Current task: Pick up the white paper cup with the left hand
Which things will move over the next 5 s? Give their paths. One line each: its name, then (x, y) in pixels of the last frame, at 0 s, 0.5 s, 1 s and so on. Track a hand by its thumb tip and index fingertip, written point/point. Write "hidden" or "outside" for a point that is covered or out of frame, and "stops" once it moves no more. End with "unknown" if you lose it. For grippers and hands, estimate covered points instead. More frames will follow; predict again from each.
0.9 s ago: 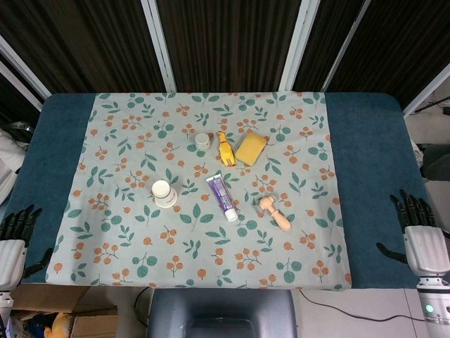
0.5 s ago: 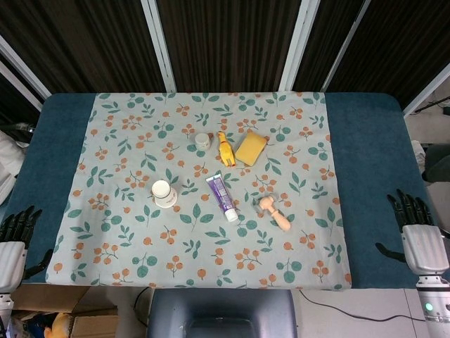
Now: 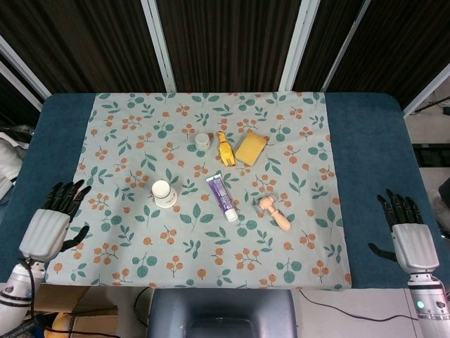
white paper cup: (164, 194) hidden (164, 194) (164, 194) (165, 193) (172, 193) (175, 193) (169, 196) (168, 197) (170, 194) (170, 193)
left robot hand: (87, 226)/(91, 187) (141, 216)/(157, 184) (175, 207)/(196, 184) (170, 204)/(188, 183) (167, 200)/(181, 183) (169, 199)/(180, 183) (170, 200)/(177, 184) (165, 204)/(171, 179) (159, 210)/(175, 178) (166, 203)/(182, 177) (172, 202)/(188, 177)
right robot hand: (369, 244)/(378, 195) (372, 244)/(382, 196) (377, 244)/(389, 196) (378, 244)/(391, 196) (378, 243)/(391, 196) (378, 242)/(391, 194) (378, 242)/(391, 194) (377, 243)/(390, 196) stops

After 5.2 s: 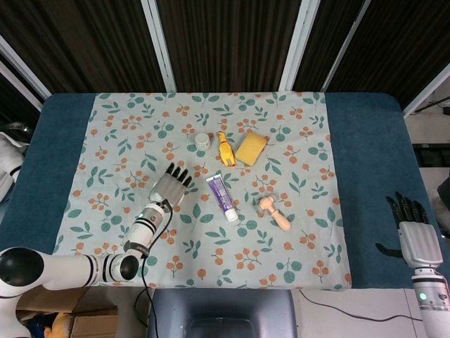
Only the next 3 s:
white paper cup: (170, 193) (170, 193) (174, 187) (163, 180) (145, 183) stops
left robot hand: (174, 202)/(191, 177) (174, 201)/(188, 182) (176, 195)/(188, 179) (164, 187)/(168, 168) (149, 189)/(145, 165) (144, 196)/(138, 163) (135, 202)/(134, 166)
right robot hand: (376, 244)/(387, 196) (378, 243)/(390, 196) (379, 242)/(391, 194) (371, 244)/(381, 196) (371, 244)/(381, 196) (377, 242)/(388, 194) (384, 239)/(397, 190)

